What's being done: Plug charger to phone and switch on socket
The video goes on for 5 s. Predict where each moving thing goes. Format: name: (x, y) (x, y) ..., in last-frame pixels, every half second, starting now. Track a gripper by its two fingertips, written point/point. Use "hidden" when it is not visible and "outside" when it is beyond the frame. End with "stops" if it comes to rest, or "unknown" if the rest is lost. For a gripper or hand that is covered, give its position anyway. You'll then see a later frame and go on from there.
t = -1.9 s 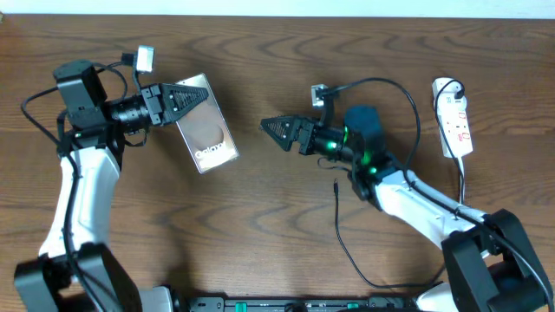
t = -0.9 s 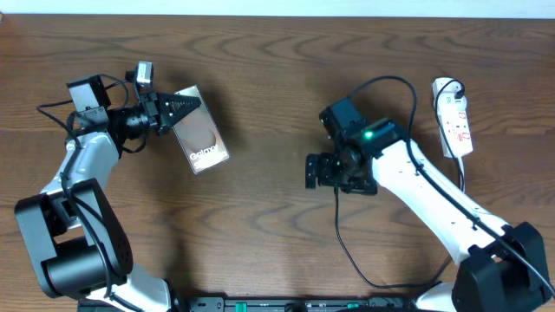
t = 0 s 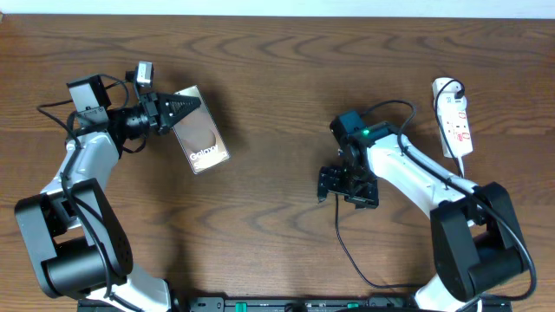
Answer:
black charger cable: (382, 286) (382, 286) (382, 286) (382, 286) (382, 286) (382, 286) (382, 286) (375, 281) (365, 272) (359, 268) (356, 264)
robot's right gripper: (321, 199)/(355, 207) (322, 202)/(351, 208) (325, 198)/(352, 200) (331, 194)/(347, 195) (333, 197)/(337, 197) (333, 196)/(336, 196) (334, 195)/(334, 195) (304, 196)/(304, 196) (271, 192)/(271, 192) (247, 193)/(247, 193) (241, 193)/(241, 193)

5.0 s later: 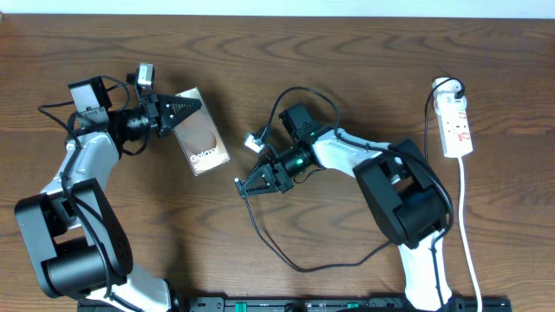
Galaxy smartphone: (199, 132) (211, 133) stops
robot's left gripper: (198, 104)/(198, 103) (212, 106)/(212, 105) stops
robot's right gripper: (241, 193)/(241, 193) (235, 195)/(235, 195) (231, 190)/(231, 190) (228, 185)/(228, 185) stops

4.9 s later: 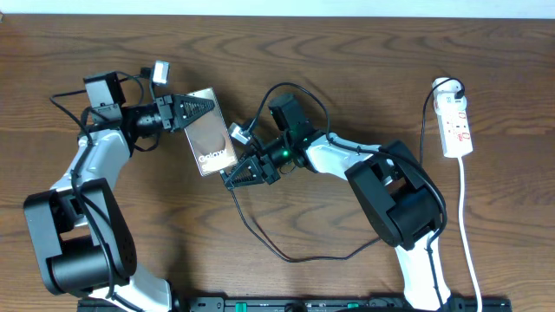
Galaxy smartphone: (208, 132) (208, 132) (202, 130) (194, 128) (185, 126) (182, 119) (180, 114) (179, 111) (179, 112) (178, 112) (151, 113)
black charger cable: (350, 257) (350, 257) (349, 255) (347, 253) (346, 251) (342, 243) (340, 241) (338, 240) (338, 240) (338, 240) (345, 241)
robot's left gripper: (213, 104)/(213, 104) (214, 104)/(214, 104) (215, 104)/(215, 104) (195, 101)/(195, 101) (185, 98)/(186, 98) (182, 89)/(182, 89) (178, 82)/(178, 82) (178, 82)/(178, 81) (178, 82)/(178, 82) (177, 83)/(178, 83) (146, 83)/(147, 83)
robot's right gripper: (226, 185)/(226, 185) (226, 184)/(226, 184) (225, 184)/(225, 184) (224, 186)/(224, 186) (220, 179)/(220, 179) (212, 167)/(212, 167) (209, 167)/(209, 167) (205, 170)/(205, 170) (205, 170)/(205, 170) (207, 169)/(207, 169) (222, 160)/(222, 160)

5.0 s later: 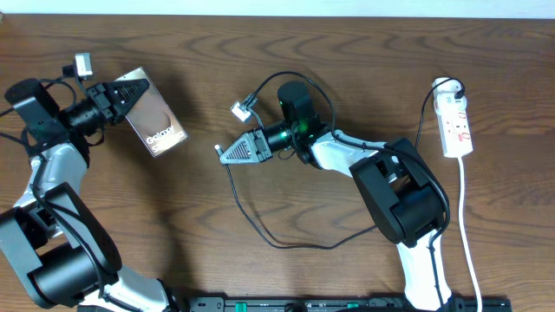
black charger cable: (345, 241) (339, 225) (348, 220) (356, 237) (364, 258) (372, 270) (377, 281) (378, 286) stops
robot's right gripper: (222, 160)/(222, 160) (217, 135)/(217, 135) (254, 91)/(254, 91) (297, 117)/(297, 117) (319, 146)/(319, 146) (318, 168)/(318, 168) (325, 189)/(325, 189) (328, 200)/(328, 200) stops

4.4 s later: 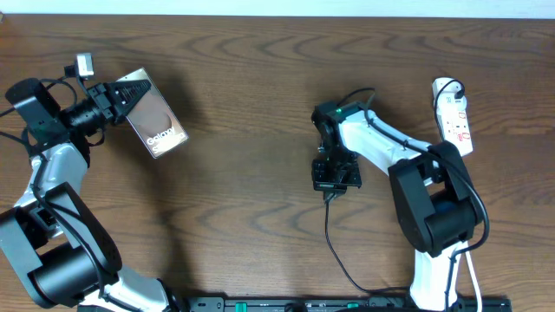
Galaxy smartphone: (151, 113) (151, 113) (151, 113) (160, 114) (170, 114) (200, 117) (211, 119) stops
black charger cable: (378, 290) (377, 289) (376, 287) (367, 277) (357, 267) (352, 260) (348, 253) stops
robot's left gripper: (148, 84)/(148, 83) (148, 84)/(148, 84) (148, 84)/(148, 84) (148, 84)/(148, 84) (172, 85)/(172, 85) (208, 89)/(208, 89) (220, 91)/(220, 91) (220, 91)/(220, 91) (219, 90)/(219, 90) (219, 88)/(219, 88) (223, 88)/(223, 88)
robot's right gripper: (327, 200)/(327, 200) (327, 201)/(327, 201) (315, 199)/(315, 199) (272, 201)/(272, 201) (244, 193)/(244, 193) (233, 186)/(233, 186) (230, 180)/(230, 180) (228, 176)/(228, 176) stops

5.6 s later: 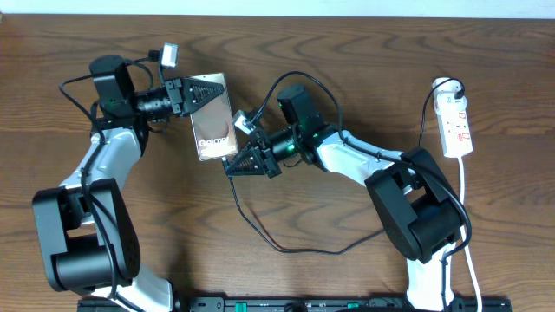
Galaxy smartphone: (212, 117) (203, 113) (196, 108) (196, 109) (196, 109) (196, 109) (196, 109) (196, 109) (201, 111) (207, 113) (207, 113)
robot's left gripper: (221, 88)/(221, 88) (205, 81)/(205, 81) (203, 79)/(203, 79) (203, 80)/(203, 80) (203, 80)/(203, 80) (203, 80)/(203, 80) (203, 80)/(203, 80) (203, 80)/(203, 80) (204, 81)/(204, 80) (217, 84)/(217, 84) (217, 84)/(217, 84)

